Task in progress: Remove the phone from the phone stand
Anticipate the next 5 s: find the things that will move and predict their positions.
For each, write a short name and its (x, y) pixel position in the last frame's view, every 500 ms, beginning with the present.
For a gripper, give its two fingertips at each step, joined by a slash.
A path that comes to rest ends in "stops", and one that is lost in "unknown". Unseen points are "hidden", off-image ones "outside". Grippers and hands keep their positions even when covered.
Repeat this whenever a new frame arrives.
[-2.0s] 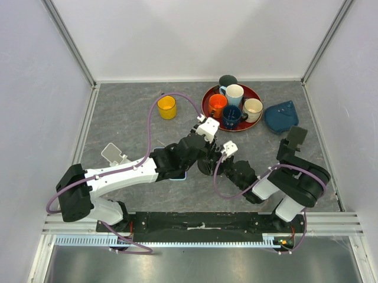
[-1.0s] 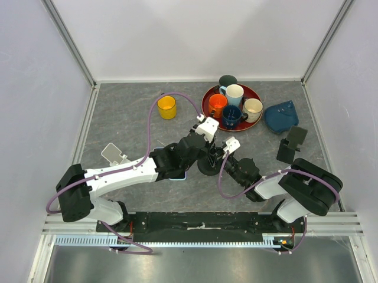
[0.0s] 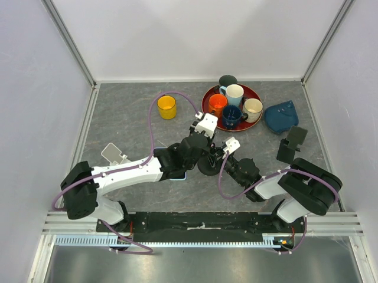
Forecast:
robot's left gripper: (203, 131)/(210, 134) (206, 132)/(208, 134) (206, 134)/(208, 135) (206, 137)/(208, 138) (200, 140)/(203, 140) (207, 137)/(209, 137) (208, 139)/(210, 140) (207, 141)/(209, 142) (207, 143)/(209, 144) (201, 145)/(203, 146) (197, 140)/(199, 140)
robot's right gripper: (205, 150)/(209, 147) (205, 150)/(209, 146) (205, 149)/(210, 146) (206, 149)/(211, 147) (205, 150)/(210, 147) (206, 150)/(218, 143) (202, 153)/(214, 143) (202, 153)/(207, 149) stops

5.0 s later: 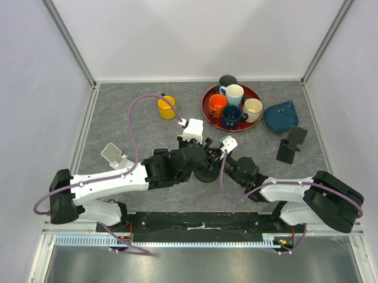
black phone with blue-grey back: hidden hidden hidden hidden hidden (152, 134) (153, 136) (158, 137) (162, 136) (165, 137) (171, 138)
black round-base phone stand: (209, 161) (209, 157) (207, 150) (198, 137) (190, 123) (188, 120) stops
robot's left gripper: (197, 140)/(199, 141) (198, 125)/(200, 125) (167, 104)/(170, 104) (151, 124)/(153, 124) (152, 130)/(154, 130) (149, 129)/(151, 129) (147, 130)/(149, 129) (153, 132)/(154, 132) (157, 133)/(158, 133) (158, 135)/(160, 134) (157, 137)/(167, 132)
robot's right gripper: (202, 152)/(207, 148) (206, 146)/(211, 143) (208, 142)/(214, 139) (195, 123)/(200, 120) (181, 110)/(190, 106) (180, 107)/(198, 95) (174, 145)/(188, 126) (160, 159)/(172, 142) (153, 149)/(164, 138) (164, 141)/(166, 139) (172, 143)/(173, 142)

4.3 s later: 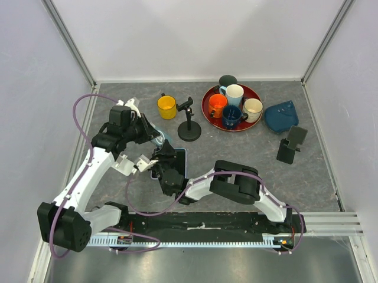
black phone with blue-grey back: (162, 136) (168, 137) (175, 139) (183, 139) (204, 139) (202, 155) (196, 160) stops
robot's left gripper: (158, 134)/(159, 134) (160, 134)/(161, 134) (146, 129)/(161, 124) (126, 124)/(143, 121) (116, 127)/(134, 123) stops
robot's right gripper: (159, 144)/(165, 139) (167, 139)/(168, 139) (181, 149)/(182, 148) (191, 145)/(193, 144) (210, 146)/(211, 146) (200, 161)/(201, 162) (195, 167)/(196, 168) (192, 166)/(197, 169) (189, 163)/(201, 166) (191, 163)/(206, 162) (192, 165)/(208, 163)

